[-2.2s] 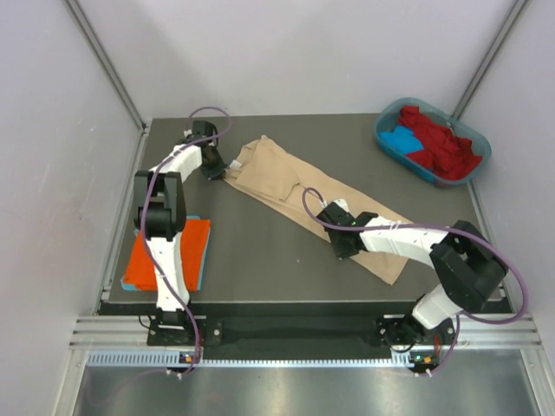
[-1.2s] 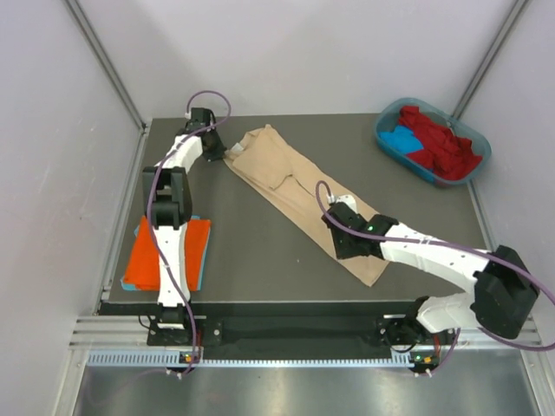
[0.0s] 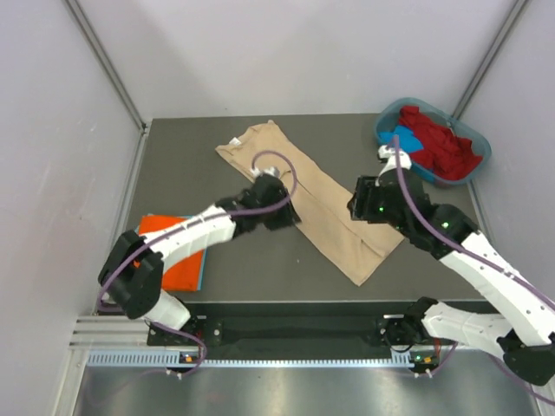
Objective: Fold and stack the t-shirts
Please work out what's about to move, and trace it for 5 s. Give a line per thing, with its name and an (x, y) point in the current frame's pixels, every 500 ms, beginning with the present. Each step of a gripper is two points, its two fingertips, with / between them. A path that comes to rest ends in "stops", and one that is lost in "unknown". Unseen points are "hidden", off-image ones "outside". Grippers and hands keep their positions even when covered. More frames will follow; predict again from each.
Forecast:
robot's left gripper: (291, 222)/(299, 219) (334, 265)/(342, 262) (346, 270)/(355, 266) (354, 280)/(362, 276) (350, 284)/(359, 280) (350, 282)/(355, 280) (350, 281)/(352, 280) (333, 288)/(333, 288) (311, 280)/(316, 278) (235, 190)/(241, 185) (223, 175)/(229, 170)
robot's right gripper: (351, 203)/(369, 203) (382, 196)/(401, 197) (390, 201)/(410, 202) (393, 201)/(414, 202) (393, 203)/(414, 204) (393, 203)/(414, 205) (391, 204)/(413, 205) (382, 216)/(403, 217) (369, 228)/(389, 229) (364, 224)/(383, 224) (359, 221)/(378, 220)

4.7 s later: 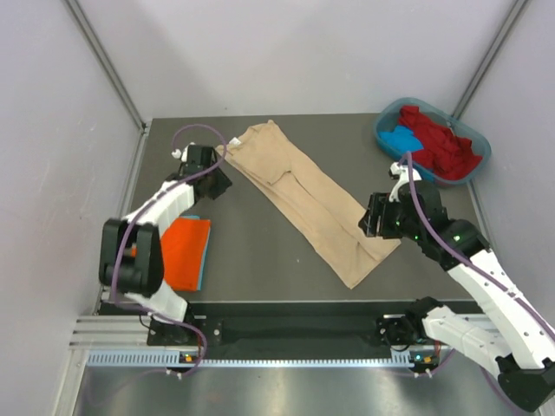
beige t-shirt: (309, 200) (309, 200) (309, 200) (306, 199) (300, 195) (299, 195) (298, 196) (297, 197) (294, 198) (277, 203) (276, 203)
robot's left gripper: (226, 189)/(232, 184) (224, 169)/(229, 164) (225, 163)/(230, 158) (223, 153)/(223, 153) (222, 144)/(222, 144) (221, 144)/(221, 144) (221, 143)/(221, 143) (222, 141)/(222, 141) (220, 139)/(220, 139) (222, 133)/(222, 133) (220, 137)/(226, 130)
robot's right gripper: (362, 222)/(381, 222) (358, 220)/(377, 219) (357, 214)/(376, 213) (354, 220)/(370, 219) (329, 268)/(340, 263) (318, 270)/(325, 266) (317, 274)/(324, 270) (319, 275)/(319, 275) (311, 278)/(311, 278) (261, 282)/(262, 281) (277, 267)/(289, 261)

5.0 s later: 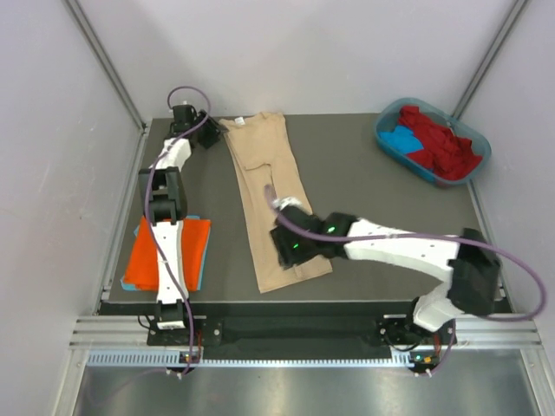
beige t-shirt: (276, 203) (276, 203) (276, 203) (276, 203) (276, 203) (274, 205) (273, 206) (273, 206) (275, 210) (276, 218) (277, 221)
robot's left gripper: (219, 138)/(225, 130) (210, 165)/(220, 157) (253, 251)/(266, 247) (254, 281)/(267, 278) (257, 285)/(260, 284) (254, 287)/(254, 287) (246, 285)/(260, 280) (244, 292)/(256, 288) (248, 291)/(248, 291) (242, 292)/(244, 291) (237, 304)/(247, 300)
robot's right gripper: (282, 261)/(295, 255) (330, 245)/(342, 243) (331, 264)/(342, 263) (330, 265)/(336, 264) (333, 267)/(333, 267) (338, 280)/(338, 280) (326, 273)/(335, 272) (316, 274)/(325, 272) (323, 278)/(323, 278) (323, 296)/(323, 296) (322, 299)/(322, 299)

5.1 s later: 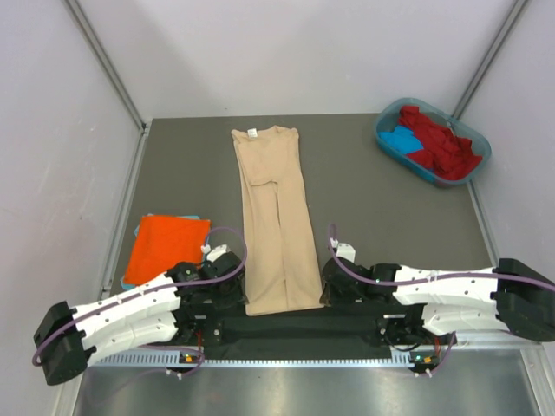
beige t-shirt: (277, 221) (277, 221) (277, 221) (276, 217) (275, 201) (272, 186) (272, 182) stops
robot's left gripper: (236, 305)/(246, 302) (241, 311)/(250, 307) (247, 308)/(247, 308) (253, 300)/(253, 300) (248, 252)/(248, 252) (241, 195)/(241, 195) (242, 184)/(242, 184) (240, 182)/(241, 181) (235, 186)/(238, 183) (253, 196)/(255, 195) (242, 171)/(244, 170)
robot's right gripper: (322, 299)/(322, 299) (322, 298)/(322, 298) (323, 298)/(323, 298) (323, 294)/(323, 294) (317, 244)/(317, 244) (305, 194)/(305, 194) (304, 178)/(304, 178) (302, 173)/(303, 173) (309, 177)/(311, 176) (305, 178)/(308, 177) (311, 200)/(320, 199)

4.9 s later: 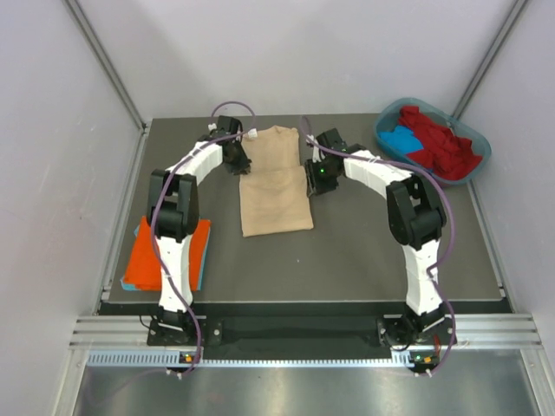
beige t-shirt: (272, 181) (272, 181) (272, 181) (273, 183) (284, 198) (290, 207) (291, 208) (291, 209) stops
robot's left gripper: (246, 172)/(248, 171) (230, 189)/(236, 187) (237, 238)/(244, 234) (244, 234)/(245, 233) (248, 252)/(248, 252) (245, 269)/(250, 266) (254, 258)/(261, 255) (258, 257)/(264, 254) (261, 259)/(261, 259) (260, 265)/(260, 265) (258, 268)/(258, 268)
robot's right gripper: (309, 195)/(316, 194) (311, 211)/(321, 209) (309, 224)/(317, 223) (310, 226)/(313, 225) (326, 248)/(326, 248) (331, 260)/(331, 260) (332, 262)/(332, 262) (332, 264)/(332, 264) (333, 265)/(333, 265) stops

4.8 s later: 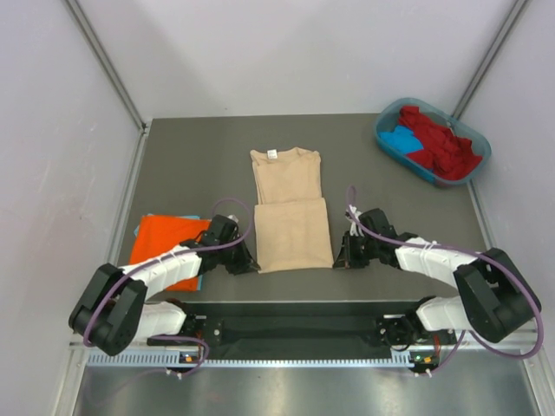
robot's left gripper: (259, 268)/(259, 268) (255, 273)/(258, 271) (262, 235)/(267, 233) (270, 217)/(274, 216) (265, 183)/(269, 181) (261, 166)/(264, 164) (263, 160)/(266, 158) (260, 152)/(263, 150) (248, 159)/(257, 155) (252, 260)/(263, 256) (254, 277)/(264, 272)
robot's right gripper: (334, 266)/(334, 266) (337, 272)/(338, 272) (334, 235)/(335, 235) (323, 214)/(324, 214) (320, 189)/(322, 189) (313, 168)/(314, 168) (314, 163)/(315, 163) (312, 158)/(318, 160) (328, 170)/(344, 174) (344, 241)/(362, 251) (339, 258)/(353, 269)

